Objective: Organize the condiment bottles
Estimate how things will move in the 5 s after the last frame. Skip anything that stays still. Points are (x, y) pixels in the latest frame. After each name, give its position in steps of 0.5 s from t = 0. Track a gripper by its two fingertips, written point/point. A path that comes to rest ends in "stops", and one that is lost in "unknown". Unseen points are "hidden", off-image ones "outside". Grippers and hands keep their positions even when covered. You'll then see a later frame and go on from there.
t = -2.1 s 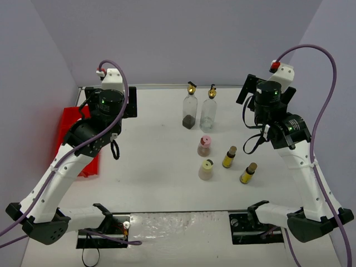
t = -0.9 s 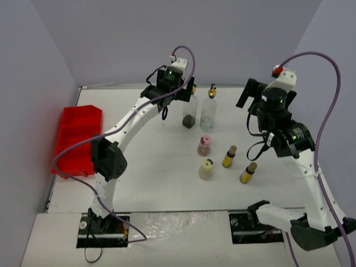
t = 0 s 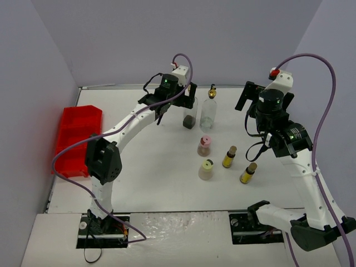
glass bottle with dark contents: (190, 107) (190, 107) (190, 107) (189, 107) hidden hidden (73, 97) (78, 102) (73, 101) hidden hidden
robot's left gripper: (175, 96)/(194, 101) (179, 96)/(197, 101) (184, 103)/(196, 107) (183, 104)/(193, 108) (143, 83)/(155, 85) (84, 92)/(97, 90) (66, 97)/(78, 93) (70, 97)/(81, 94) (60, 97)/(71, 93) (55, 106)/(65, 100) (46, 103)/(61, 94)
robot's right gripper: (243, 97)/(268, 104) (243, 98)/(268, 105) (243, 98)/(268, 105) (243, 100)/(268, 107) (238, 100)/(263, 105) (233, 98)/(258, 103) (224, 104)/(247, 108) (215, 105)/(236, 108) (213, 106)/(234, 108) stops

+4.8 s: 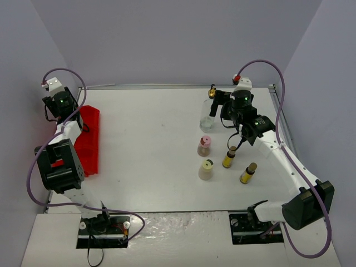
robot's left gripper: (54, 106)/(64, 101) (42, 101)/(58, 90) (38, 102)/(54, 91) (40, 109)/(56, 94) (115, 100)/(135, 95) (175, 93)/(194, 97) (191, 93)/(207, 100) (193, 102)/(208, 110) (201, 100)/(214, 109) (207, 103)/(220, 111) (209, 105)/(217, 110)
robot's right gripper: (212, 107)/(233, 109) (212, 106)/(233, 108) (211, 106)/(233, 108) (212, 105)/(234, 107) (217, 104)/(240, 107) (245, 94)/(268, 103) stops

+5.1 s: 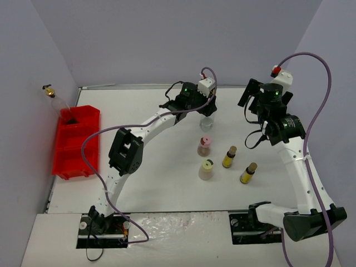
clear glass bottle with gold spout: (209, 111) (168, 96) (99, 98) (85, 103) (78, 100) (77, 103) (77, 105) stops
robot's left gripper: (208, 104)/(216, 110) (170, 90)/(180, 95) (87, 86)/(100, 85) (75, 98)/(86, 95) (71, 96)/(83, 93) (68, 96)/(79, 93) (70, 105)/(81, 101) (66, 105)/(80, 98) (60, 101)/(76, 94) (58, 109)/(75, 99) (92, 117)/(111, 111)
robot's right gripper: (246, 97)/(269, 105) (244, 97)/(267, 105) (235, 103)/(257, 110) (228, 104)/(249, 110) (225, 105)/(246, 111) (225, 105)/(245, 110) (225, 105)/(245, 110) (224, 105)/(244, 111) (223, 106)/(243, 111) (223, 108)/(243, 113) (225, 108)/(245, 114)

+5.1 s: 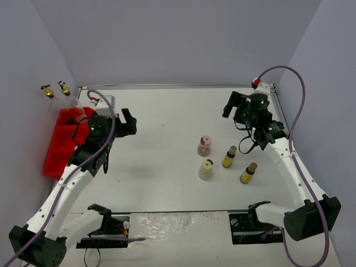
robot's left gripper: (116, 121)/(134, 119) (175, 143)/(190, 152) (201, 157)/(215, 169) (204, 162)/(218, 175) (205, 163)/(212, 170) (167, 130)/(179, 133) (92, 119)/(103, 115) (69, 131)/(79, 125) (61, 128)/(69, 121) (54, 136)/(61, 128) (58, 140)/(64, 132)

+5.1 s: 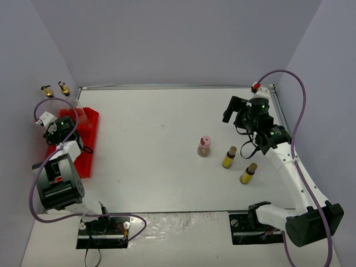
robot's left gripper: (58, 140)/(65, 133) (57, 143)/(64, 135) (51, 140)/(62, 126) (75, 127)/(91, 115) (161, 123)/(178, 126) (193, 130)/(208, 138) (202, 138)/(215, 147) (196, 138)/(204, 142) (136, 109)/(147, 108) (83, 129)/(93, 124) (75, 131)/(84, 126)
robot's right gripper: (225, 113)/(246, 118) (225, 113)/(246, 118) (225, 113)/(246, 118) (225, 113)/(246, 118) (229, 113)/(251, 119) (238, 112)/(259, 119) (238, 112)/(260, 120) (238, 112)/(260, 120) (237, 113)/(259, 120) (235, 113)/(256, 120) (233, 114)/(254, 121)

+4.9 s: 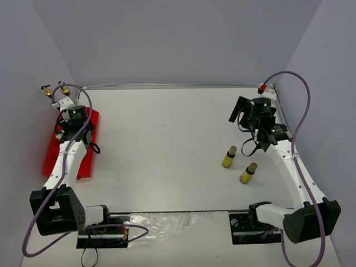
robot's left gripper: (74, 132)/(83, 126) (76, 135)/(85, 129) (73, 138)/(81, 132) (73, 142)/(85, 132) (71, 135)/(86, 124) (145, 125)/(162, 125) (205, 138)/(219, 147) (222, 147)/(234, 159) (230, 151)/(240, 163) (230, 156)/(234, 161) (185, 135)/(193, 139)
robot's right gripper: (233, 114)/(254, 121) (233, 114)/(254, 120) (233, 114)/(254, 121) (233, 115)/(253, 121) (232, 115)/(252, 121) (238, 114)/(258, 123) (249, 113)/(269, 124) stops

